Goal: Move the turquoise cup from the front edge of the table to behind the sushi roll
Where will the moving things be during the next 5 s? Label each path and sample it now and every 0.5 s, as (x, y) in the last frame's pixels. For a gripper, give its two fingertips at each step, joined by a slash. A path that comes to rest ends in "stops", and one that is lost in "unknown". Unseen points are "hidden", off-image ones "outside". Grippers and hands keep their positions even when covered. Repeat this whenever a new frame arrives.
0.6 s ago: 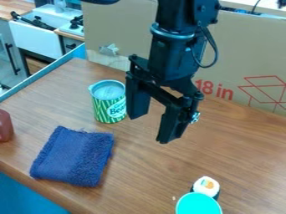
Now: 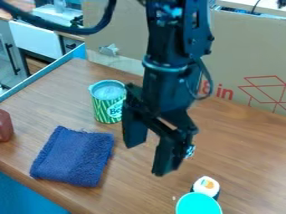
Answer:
turquoise cup: (198, 212) (196, 212) (194, 212) (192, 212) (190, 212) (207, 180) (234, 125) (224, 122) (219, 127) (221, 130) (221, 130)
black robot gripper: (135, 145)/(162, 174) (145, 165)/(172, 188) (156, 185)/(182, 203) (165, 203)/(188, 212) (169, 212)/(178, 212) (185, 177)/(195, 178) (213, 116)/(223, 118) (206, 115)/(215, 115) (202, 120)/(212, 120) (192, 116)/(211, 120) (172, 106)/(204, 118)

